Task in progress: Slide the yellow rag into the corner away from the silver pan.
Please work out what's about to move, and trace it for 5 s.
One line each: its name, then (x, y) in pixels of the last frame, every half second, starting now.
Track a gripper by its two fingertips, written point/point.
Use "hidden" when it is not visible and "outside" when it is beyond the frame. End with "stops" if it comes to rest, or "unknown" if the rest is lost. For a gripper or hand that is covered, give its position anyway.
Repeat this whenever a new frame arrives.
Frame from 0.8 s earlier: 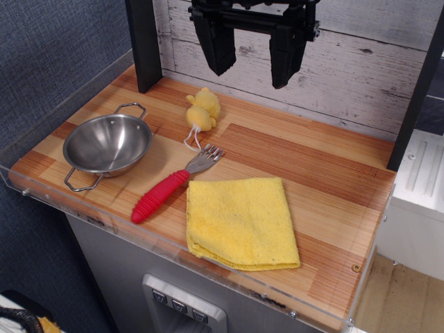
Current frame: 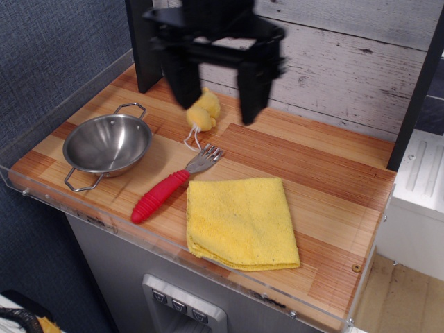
yellow rag: (241, 223) (241, 223) (241, 223) (241, 223) (241, 223) (241, 215) (245, 198) (265, 178) (291, 160) (302, 153) (302, 156)
black robot gripper: (187, 108)/(248, 124) (151, 157)/(208, 177) (169, 184)/(219, 204) (189, 205)/(235, 227) (202, 219)/(247, 243) (207, 218)/(251, 241) (213, 203)/(255, 223) (234, 182)/(277, 200) (261, 163)/(303, 181) (273, 154)/(315, 171) (277, 148)/(320, 164)

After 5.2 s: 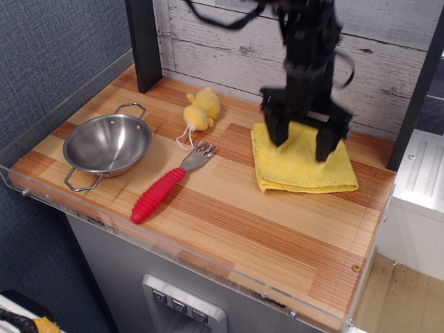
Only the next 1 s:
black robot gripper: (278, 145)/(322, 161) (276, 81)/(326, 92) (268, 37)/(323, 48)

